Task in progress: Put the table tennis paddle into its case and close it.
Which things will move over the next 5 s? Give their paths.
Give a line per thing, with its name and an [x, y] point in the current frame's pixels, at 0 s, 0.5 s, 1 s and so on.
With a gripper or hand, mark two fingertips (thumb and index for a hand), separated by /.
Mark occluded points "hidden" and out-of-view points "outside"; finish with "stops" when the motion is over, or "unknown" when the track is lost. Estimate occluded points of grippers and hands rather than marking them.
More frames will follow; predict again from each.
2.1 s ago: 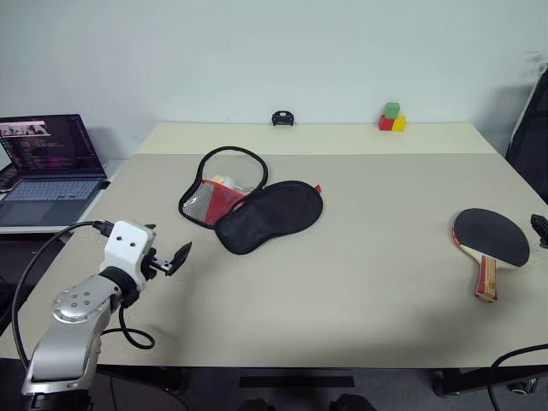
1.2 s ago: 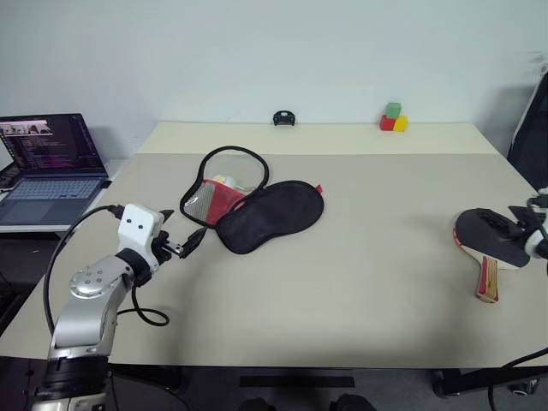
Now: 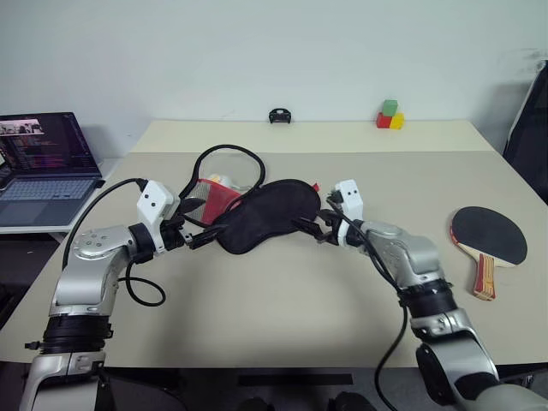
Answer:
black and red paddle case: [250, 202] [247, 200] [228, 199] [223, 199] [226, 202] [233, 206] [248, 208] [265, 211] stops
table tennis paddle: [488, 244] [486, 243] [478, 239] [477, 238] [475, 237] stops
white and yellow plush zipper charm: [220, 183] [218, 183] [207, 184] [204, 184] [203, 185] [204, 187] [210, 187] [223, 189] stops
left gripper: [205, 201]/[228, 225] [204, 204]/[226, 229] [203, 204]/[225, 229] [201, 205]/[225, 230] [197, 214]/[220, 238] [192, 225]/[214, 249] [205, 222]/[227, 248] [235, 219]/[254, 248] [236, 218]/[255, 247] [229, 214]/[248, 243] [229, 212]/[247, 241]
right gripper: [291, 221]/[316, 212] [297, 220]/[308, 204] [266, 219]/[285, 205] [272, 220]/[283, 210] [284, 218]/[288, 213] [295, 217]/[298, 212] [314, 214]/[316, 209] [332, 208]/[333, 203] [326, 210]/[328, 205] [306, 235]/[312, 230] [288, 237]/[294, 233]

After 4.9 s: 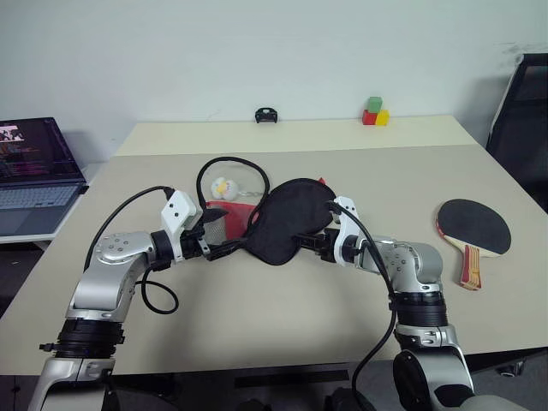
black and red paddle case: [265, 212] [265, 210] [267, 212] [283, 224] [307, 220] [319, 216] stops
white and yellow plush zipper charm: [223, 189] [223, 189] [223, 189] [241, 191] [260, 192] [271, 193] stops
left gripper: [229, 212]/[247, 241] [229, 212]/[247, 241] [229, 213]/[247, 242] [261, 218]/[274, 253] [278, 218]/[291, 252] [286, 218]/[299, 251] [288, 218]/[300, 251] stops
right gripper: [292, 239]/[298, 234] [273, 231]/[279, 228] [290, 237]/[294, 233] [322, 247]/[325, 243] [349, 239]/[351, 235] [364, 233]/[366, 229] [366, 225]/[369, 222] [372, 219]/[373, 216] [369, 228]/[372, 225] [372, 221]/[374, 218] [378, 220]/[382, 216]

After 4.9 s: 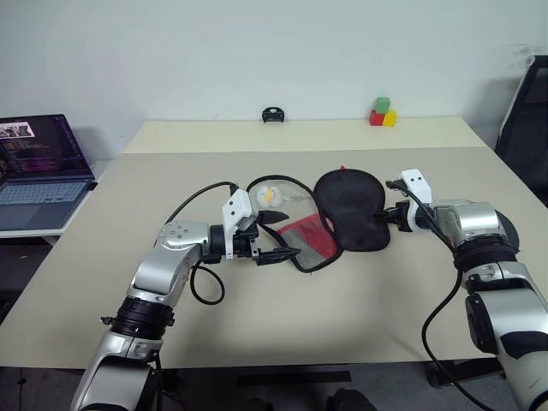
table tennis paddle: [481, 239] [482, 240] [484, 241] [485, 242] [483, 243] [482, 244] [477, 242] [465, 228] [441, 196] [400, 195] [356, 201]
left gripper: [289, 217]/[301, 250] [302, 216]/[312, 252] [314, 215]/[322, 254] [324, 215]/[330, 255] [322, 215]/[329, 255] [320, 215]/[327, 254] [318, 215]/[325, 255] [310, 215]/[318, 255] [294, 216]/[303, 253] stops
right gripper: [372, 217]/[374, 213] [403, 232]/[413, 226] [434, 247]/[452, 240] [462, 259]/[486, 251] [462, 260]/[485, 253] [462, 261]/[484, 255] [464, 258]/[479, 254] [456, 246]/[468, 242] [434, 218]/[446, 214] [398, 217]/[409, 213] [357, 223]/[368, 218]

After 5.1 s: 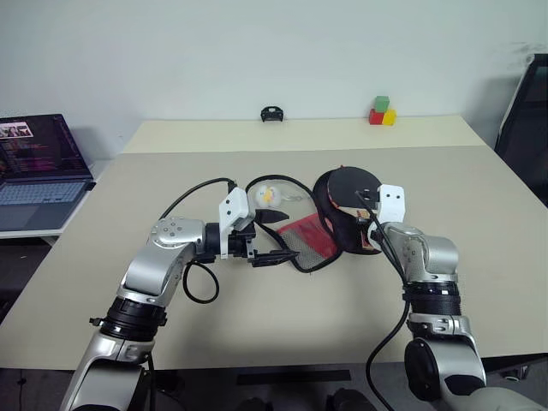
black and red paddle case: [321, 218] [321, 218] [323, 218] [325, 218] [327, 218] [330, 216] [341, 212] [359, 212] stops
white and yellow plush zipper charm: [269, 197] [269, 197] [271, 196] [274, 196] [276, 195] [278, 195] [280, 195] hidden [279, 194] stops
left gripper: [289, 217]/[300, 253] [289, 218]/[299, 253] [278, 212]/[293, 245] [263, 210]/[281, 237] [250, 212]/[270, 233] [264, 209]/[284, 227] [307, 195]/[326, 214] [350, 176]/[370, 196] [296, 175]/[313, 200] [287, 168]/[307, 195] [287, 170]/[307, 197]
right gripper: [356, 223]/[367, 218] [345, 221]/[365, 217] [339, 197]/[360, 190] [350, 202]/[370, 188] [352, 208]/[370, 184] [359, 212]/[376, 184] [385, 210]/[407, 185] [426, 205]/[454, 187] [390, 215]/[415, 203] [382, 216]/[408, 208] [364, 220]/[395, 212]

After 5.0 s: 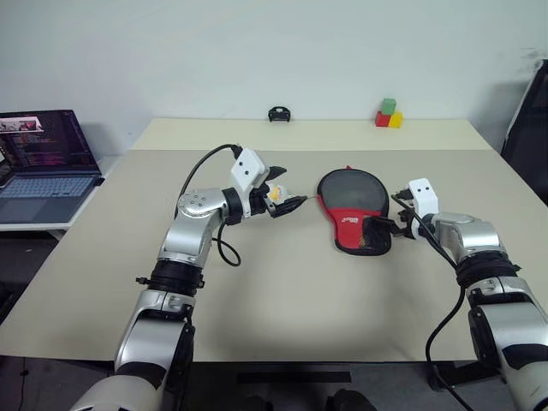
black and red paddle case: [355, 212] [347, 210] [344, 210] [333, 225] [319, 252] [319, 278] [319, 285] [321, 289] stops
table tennis paddle: [355, 204] [347, 202] [344, 202] [333, 216] [319, 242] [319, 265] [319, 271] [321, 276] stops
white and yellow plush zipper charm: [275, 194] [269, 196] [267, 197] [267, 197] [271, 200] [277, 212] [279, 215] stops
left gripper: [287, 170]/[307, 197] [287, 170]/[307, 198] [270, 191]/[288, 220] [260, 227]/[274, 257] [263, 249]/[273, 284] [267, 265]/[272, 304] [268, 267]/[274, 307] [269, 270]/[274, 310] [267, 262]/[275, 300] [265, 255]/[276, 290] [258, 241]/[274, 272]
right gripper: [364, 220]/[395, 212] [356, 219]/[377, 213] [358, 220]/[367, 216] [349, 234]/[354, 231] [335, 262]/[340, 259] [337, 290]/[341, 287] [339, 298]/[343, 294] [342, 303]/[346, 299] [334, 287]/[343, 275] [326, 271]/[340, 251] [309, 259]/[328, 233]

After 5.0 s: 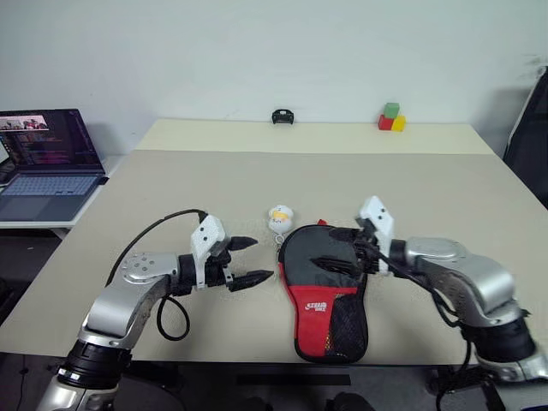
black and red paddle case: [324, 292] [325, 292] [325, 292] [325, 292] [325, 292] [326, 292] [330, 293] [333, 294] stops
table tennis paddle: [324, 278] [325, 278] [325, 278] [325, 278] [325, 278] [326, 278] [330, 280] [333, 281] stops
white and yellow plush zipper charm: [281, 219] [283, 219] [284, 219] [285, 219] [289, 219] [295, 218] [308, 203] hidden hidden hidden hidden
white VR controller: hidden hidden hidden hidden hidden hidden hidden hidden hidden [24, 213] [20, 249]
left gripper: [258, 241]/[274, 272] [242, 224]/[263, 250] [258, 222]/[275, 244] [274, 221]/[287, 238] [289, 225]/[298, 232] [294, 223]/[299, 226] [306, 208]/[310, 210] [323, 208]/[326, 211] [344, 210]/[348, 214] [357, 218]/[360, 221] [356, 238]/[360, 241]
right gripper: [309, 259]/[328, 233] [296, 277]/[313, 249] [296, 276]/[313, 249] [296, 276]/[314, 249] [296, 276]/[315, 249] [301, 271]/[321, 246] [306, 271]/[327, 247] [310, 272]/[330, 249] [314, 273]/[333, 251] stops
human hand: outside outside outside outside outside outside outside outside outside [23, 180]/[60, 213] [28, 220]/[58, 247]

